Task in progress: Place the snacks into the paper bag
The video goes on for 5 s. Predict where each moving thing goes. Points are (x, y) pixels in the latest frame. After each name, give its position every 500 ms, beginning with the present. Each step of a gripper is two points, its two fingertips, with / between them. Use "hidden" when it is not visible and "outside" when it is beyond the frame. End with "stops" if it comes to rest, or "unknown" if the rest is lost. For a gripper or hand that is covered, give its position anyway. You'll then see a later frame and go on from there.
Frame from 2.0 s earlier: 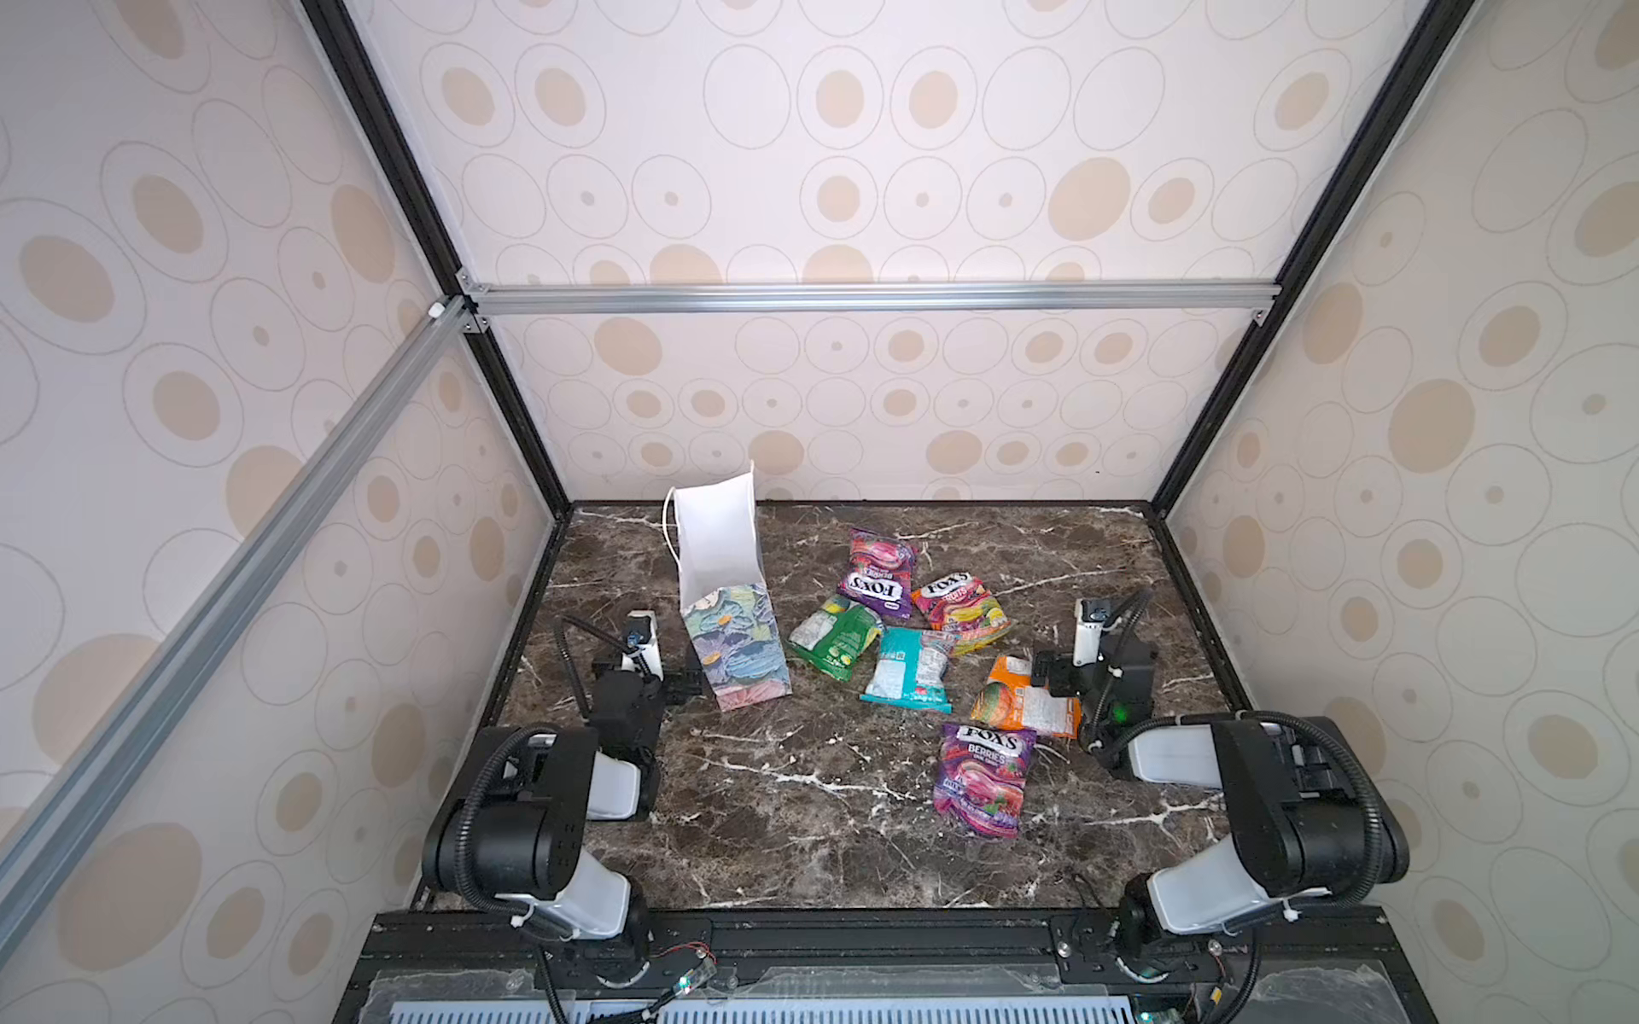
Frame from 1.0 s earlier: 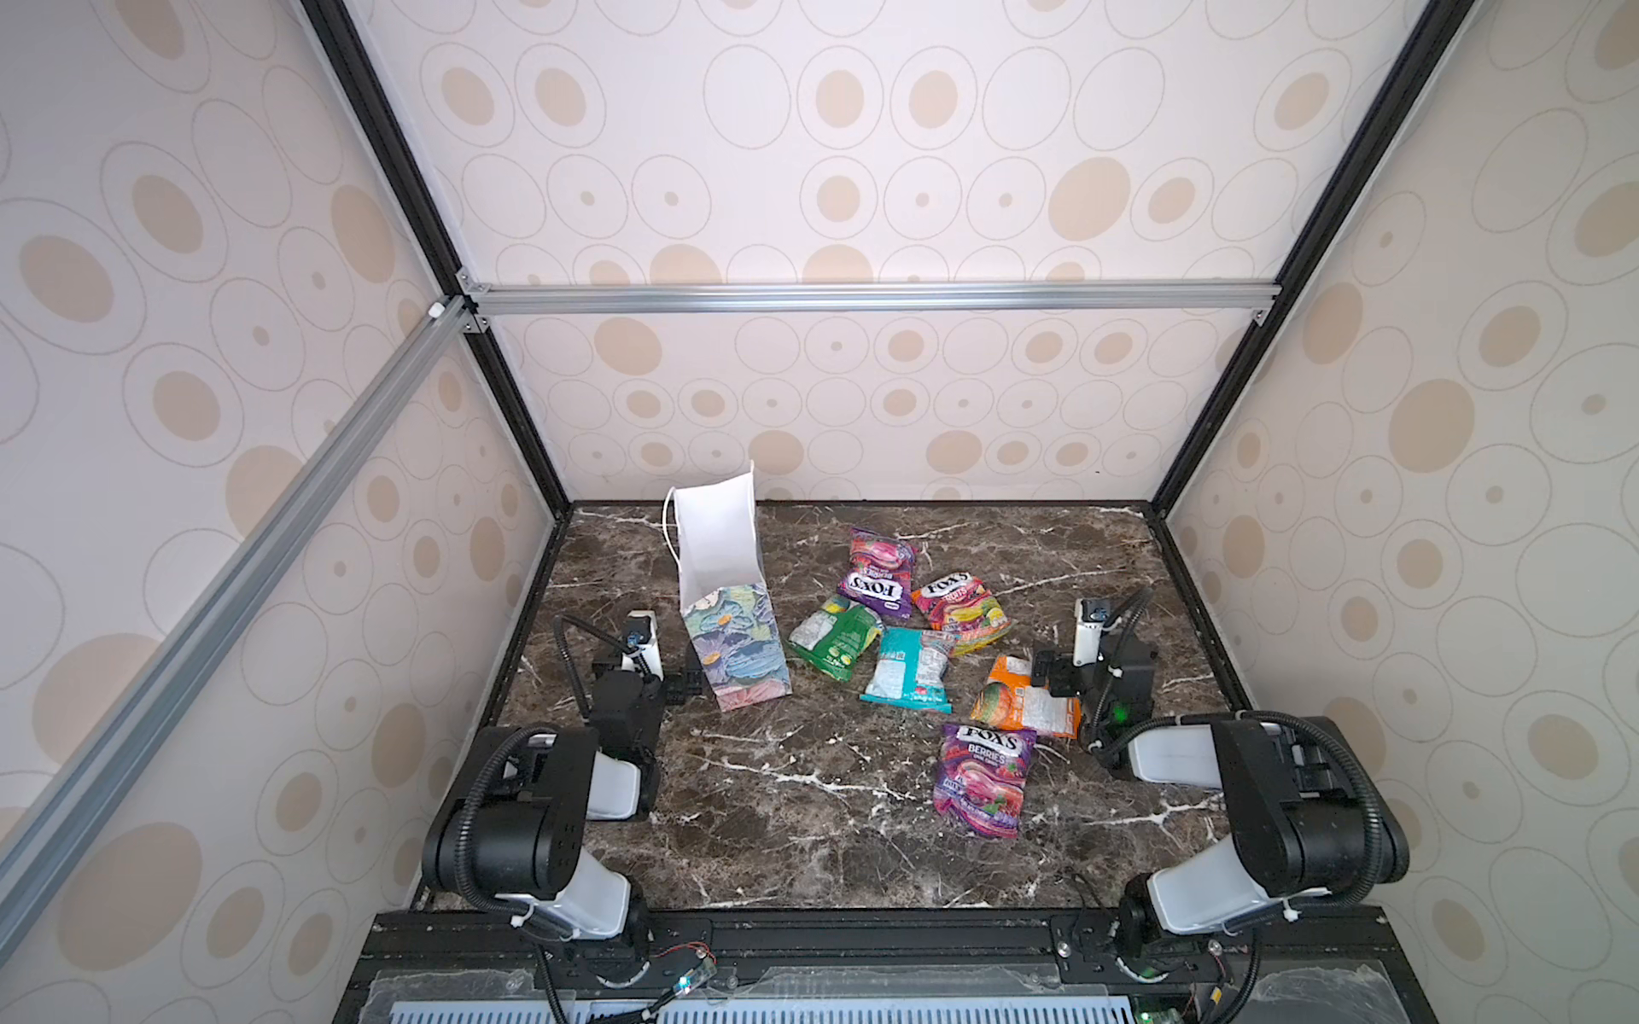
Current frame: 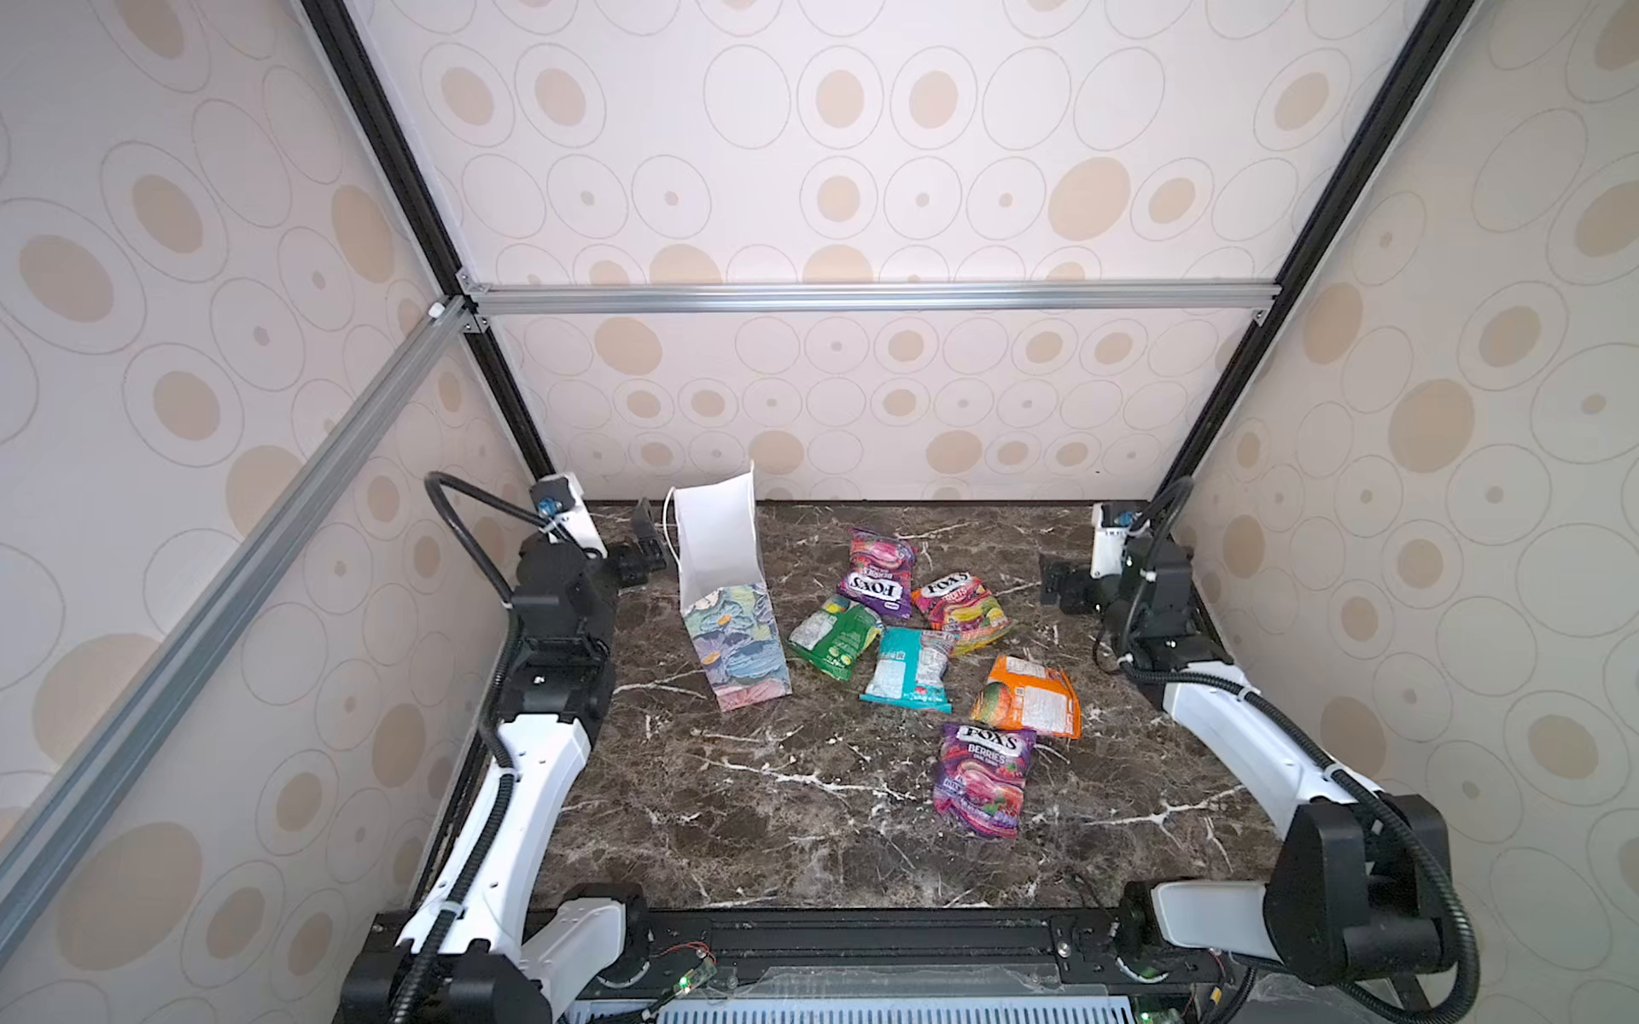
teal snack packet: (909, 668) (909, 668) (909, 668) (909, 668) (909, 668) (913, 664) (919, 610) (879, 515) (791, 466) (778, 488) (783, 529)
robot's left gripper: (566, 518)/(642, 502) (617, 506)/(686, 495) (661, 498)/(684, 495) (675, 476)/(701, 475) (685, 487)/(688, 486) (700, 492)/(702, 492) (701, 497)/(702, 497) (706, 493)/(708, 493) (707, 493)/(708, 493) (704, 490)/(706, 491) (738, 498)/(740, 499)
robot's right gripper: (1040, 558)/(1103, 557) (922, 613)/(971, 591) (922, 660)/(972, 645) (929, 683)/(980, 671) (920, 685)/(968, 681) (928, 679)/(937, 679) (940, 661)/(942, 661) (918, 520)/(919, 519) (807, 477)/(809, 476) (792, 510)/(794, 508) (810, 555)/(811, 554)

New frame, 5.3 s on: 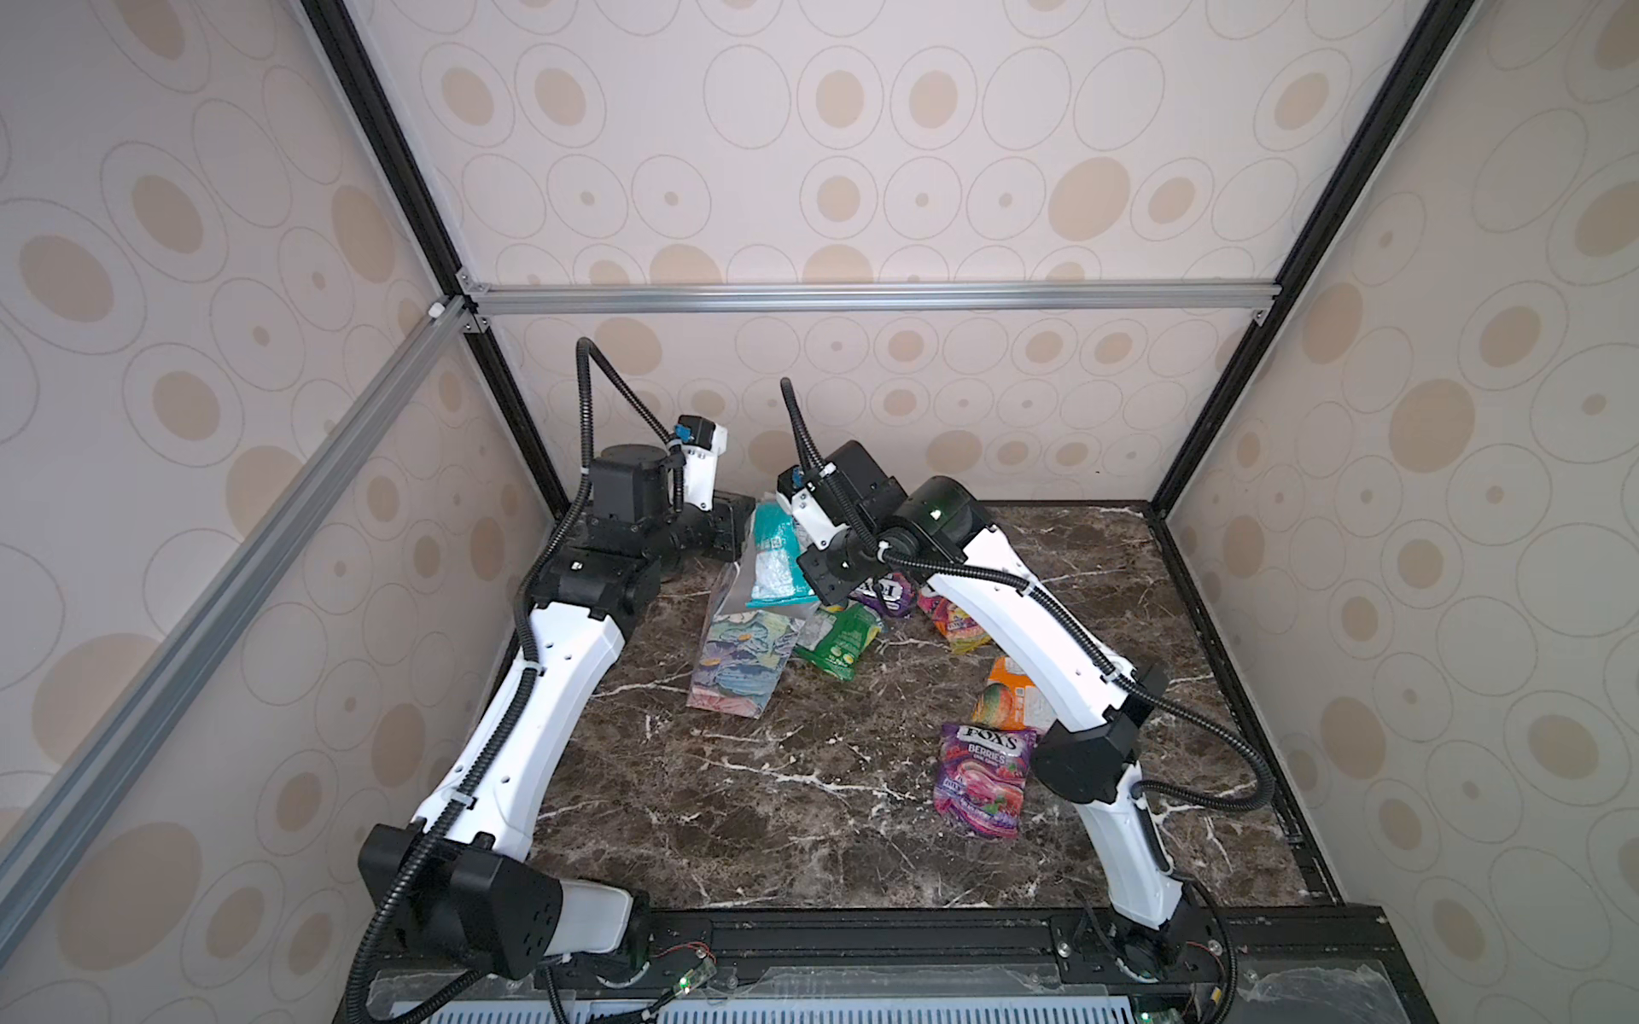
teal snack packet: (786, 553) (796, 620) (768, 632) (740, 645) (737, 641) (735, 637) (732, 634) (730, 632) (730, 632) (727, 632) hidden
green snack packet: (835, 635) (835, 635) (835, 635) (835, 635) (835, 635) (835, 635) (836, 636) (853, 635) (925, 558) (899, 522) (836, 556)
robot's left gripper: (751, 502)/(753, 503) (717, 497)/(719, 497) (727, 505)/(729, 506) (733, 500)/(735, 500) (720, 495)/(722, 495) (715, 492)/(717, 492) (713, 494)/(715, 494) stops
robot's right gripper: (817, 571)/(819, 569) (827, 584)/(833, 580) (795, 583)/(825, 561) (939, 566)/(984, 551) (889, 655)/(925, 657) (838, 665)/(867, 670) (837, 660)/(844, 662) (854, 651)/(856, 651) (921, 570)/(923, 570) (900, 540)/(902, 540) (802, 579)/(803, 578)

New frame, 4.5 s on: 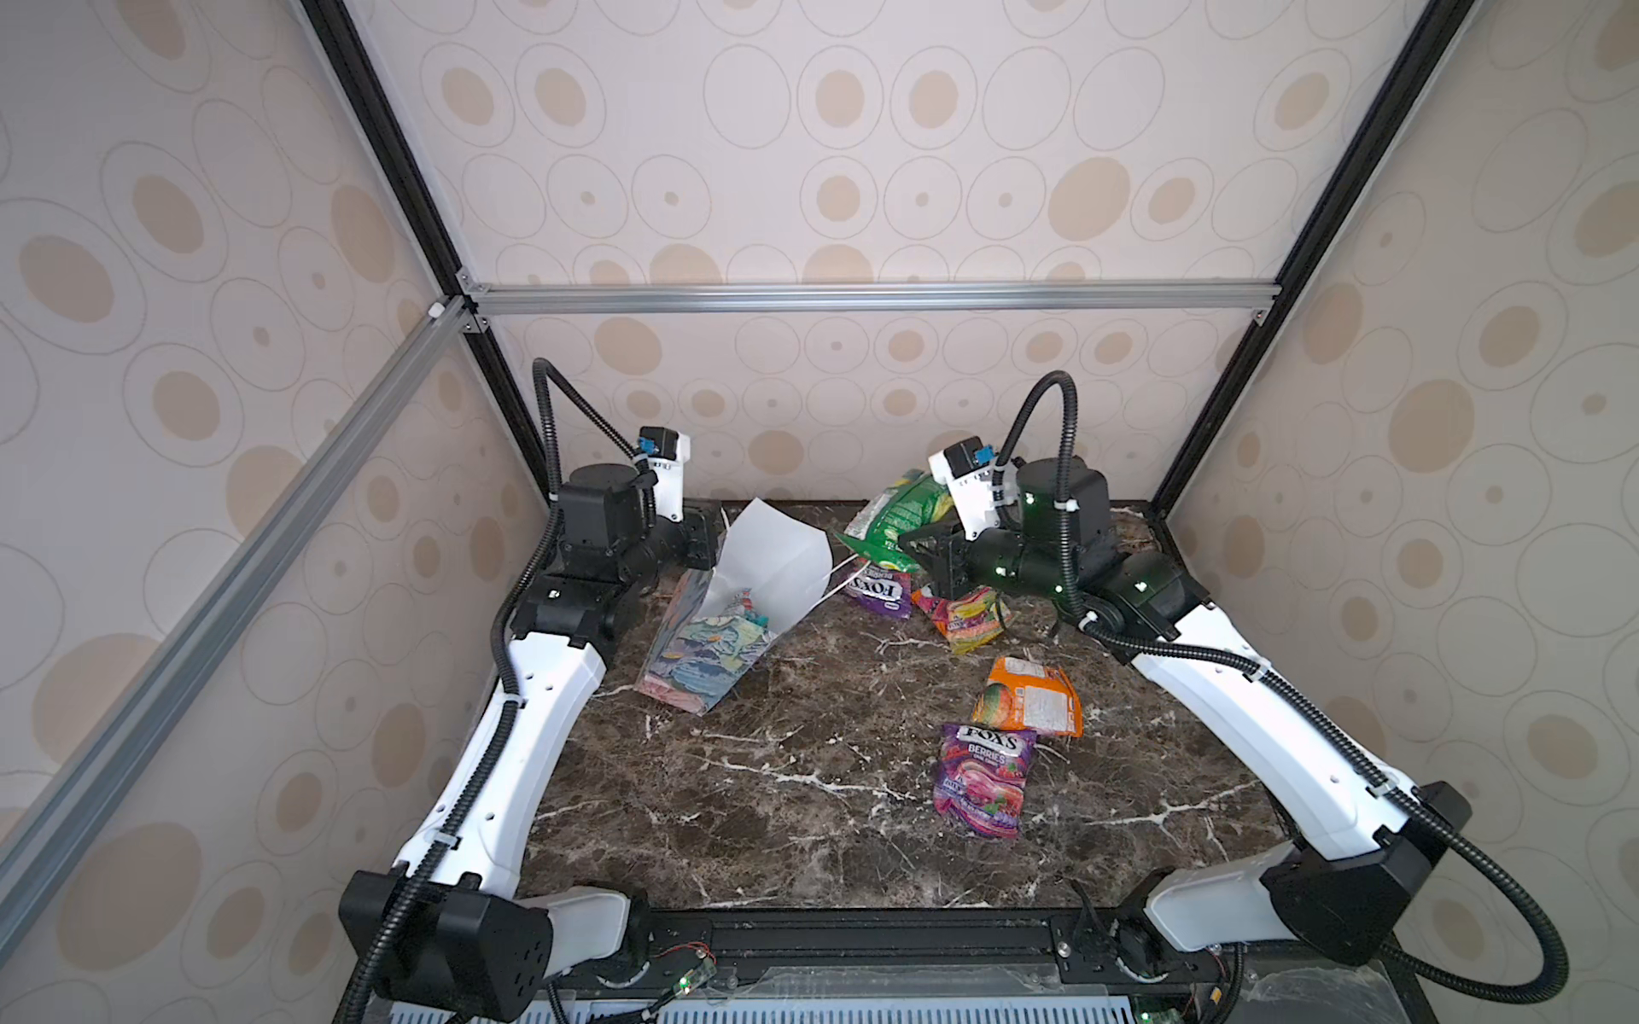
green snack packet: (899, 522) (836, 556) (779, 585) hidden hidden hidden hidden hidden hidden hidden hidden
purple Fox's candy bag: (983, 778) (983, 778) (983, 778) (983, 778) (983, 778) (983, 778) (983, 778) (983, 778) (982, 778) (981, 776) (980, 739)
robot's right gripper: (900, 540)/(902, 540) (802, 579)/(803, 578) (770, 600)/(771, 599) (742, 607)/(765, 592) (830, 557)/(871, 531) (955, 623)/(999, 612) (971, 745)/(1014, 732) (1013, 769)/(1052, 772) (1008, 771)/(1037, 783) (1008, 769)/(1013, 772) (1004, 726)/(1007, 727)

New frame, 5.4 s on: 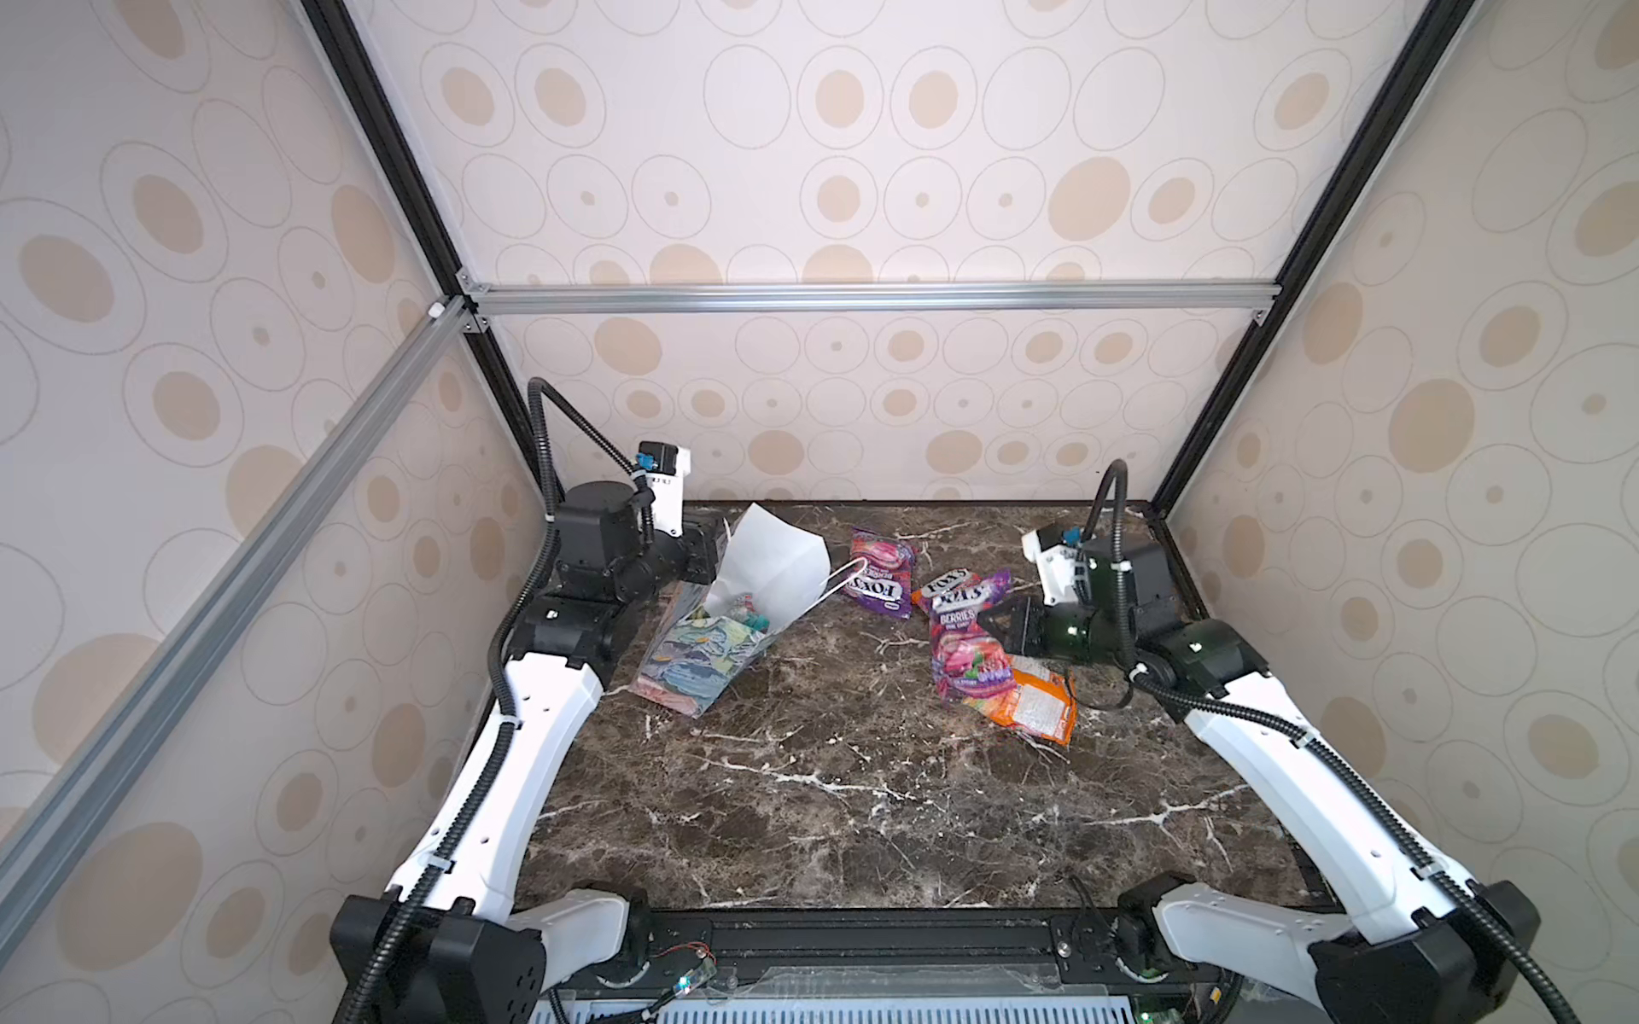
colorful patterned paper bag: (727, 609) (727, 609) (726, 609) (723, 611) (721, 610) (720, 609) (720, 609) (720, 607) (732, 611) (774, 611) (793, 595)
teal snack packet: hidden hidden hidden hidden hidden hidden hidden hidden hidden (781, 635) (827, 643)
purple Fox's candy bag: (968, 635) (891, 547) (810, 537) (779, 544) (788, 544) (783, 551) (761, 576) (730, 609) (725, 620) (767, 622) (795, 609)
robot's left gripper: (717, 515)/(718, 516) (717, 515)/(719, 516) (717, 515)/(718, 515) (713, 515)/(715, 515) (700, 514)/(702, 514) (695, 512)/(697, 512) (695, 512)/(697, 512) (692, 511)/(695, 511) (707, 514)/(709, 514) (759, 474)/(761, 475) (751, 472)/(753, 472)
robot's right gripper: (981, 618)/(984, 618) (898, 529)/(900, 528) (805, 504)/(808, 504) (787, 529)/(790, 528) (801, 530)/(804, 529) (780, 533)/(784, 533) (747, 543)/(750, 542) (700, 561)/(732, 553) (880, 508)/(923, 496) (1037, 614)/(1080, 628) (1060, 650)/(1102, 670)

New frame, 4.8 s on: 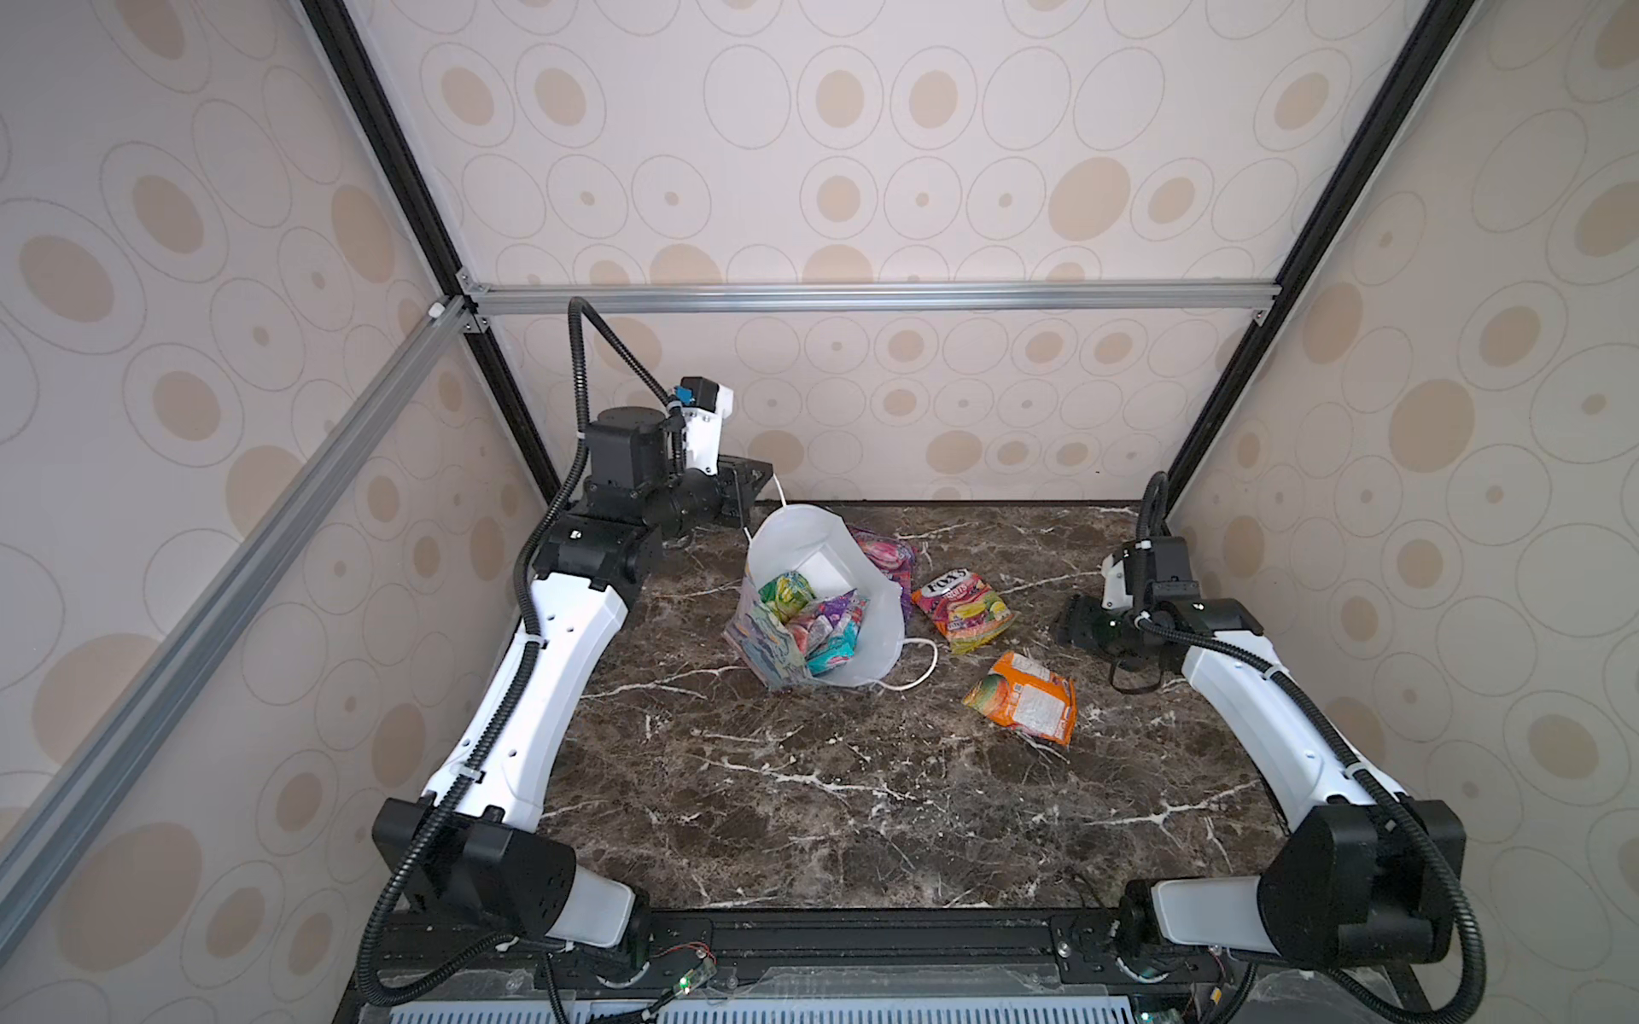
colorful patterned paper bag: (814, 602) (762, 585) (709, 596) (704, 596) (732, 589) (797, 582) (863, 604) (841, 602) (823, 609) stops
teal snack packet: (827, 643) hidden (725, 609) (725, 609) (745, 604) hidden (881, 617) (864, 615) hidden (850, 617) (842, 617)
purple Fox's candy bag: (819, 625) (759, 586) hidden hidden hidden hidden (862, 616) (834, 624) hidden hidden hidden
orange snack packet: (1024, 699) (1024, 699) (1024, 699) (1012, 689) (1027, 678) (1041, 676) (1059, 648) (1010, 540) (863, 535) (841, 504) (841, 568)
robot's left gripper: (766, 468)/(767, 468) (737, 480)/(739, 480) (693, 536)/(697, 536) (667, 541)/(669, 541) (703, 505)/(705, 505) (822, 458)/(824, 458) (793, 556)/(795, 556) (756, 549)/(758, 550) stops
robot's right gripper: (1053, 628)/(1096, 645) (1051, 671)/(1092, 693) (1053, 713)/(1087, 740) (1045, 703)/(1054, 712) (1057, 678)/(1059, 680) (1069, 672)/(1070, 673) (1090, 645)/(1091, 646) (1035, 521)/(1037, 521) (879, 509)/(881, 507) (845, 473)/(846, 471) (835, 532)/(836, 531)

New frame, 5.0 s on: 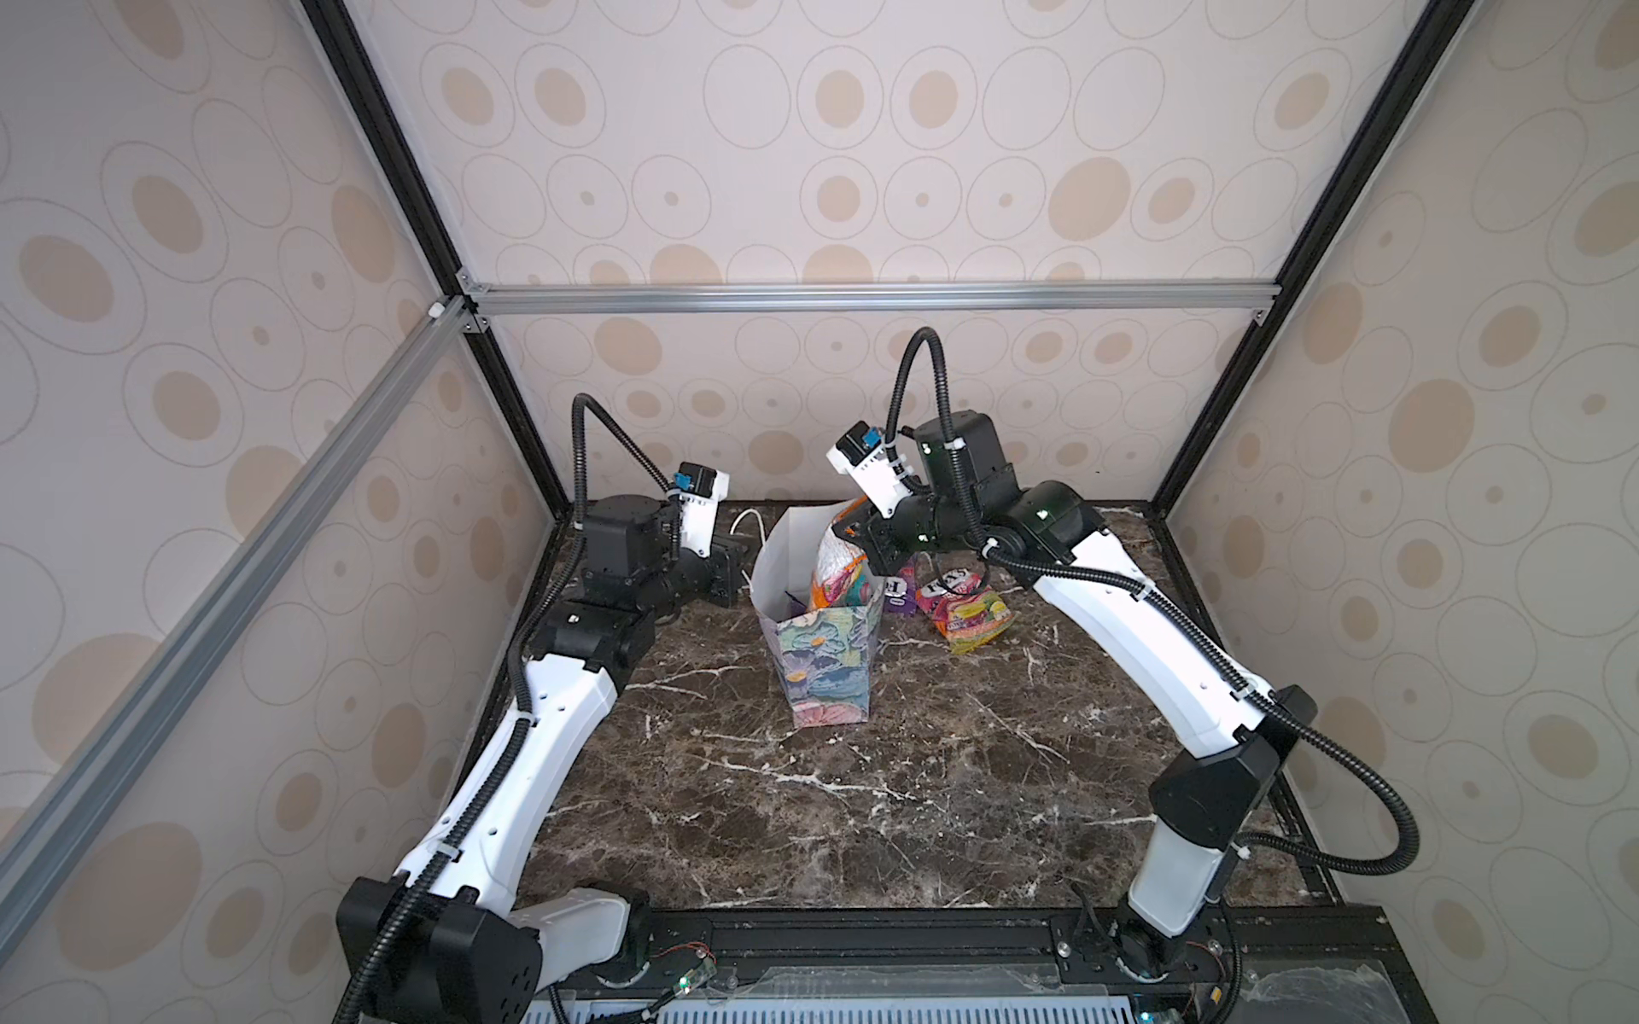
orange snack packet: (843, 566) (817, 604) stops
red and yellow Fox's candy bag: (960, 609) (960, 609) (960, 609) (960, 609) (960, 609) (960, 609) (958, 609) (959, 608) (967, 607) (986, 607) (999, 584)
robot's right gripper: (835, 530)/(837, 529) (808, 552)/(831, 529) (995, 479)/(1038, 472) (1045, 590)/(1076, 603) (1013, 620)/(1039, 634) (998, 626)/(1021, 640) (984, 615)/(1005, 630) (990, 614)/(997, 619) (998, 611)/(1000, 612) (1010, 597)/(1012, 598) (1022, 566)/(1024, 567)

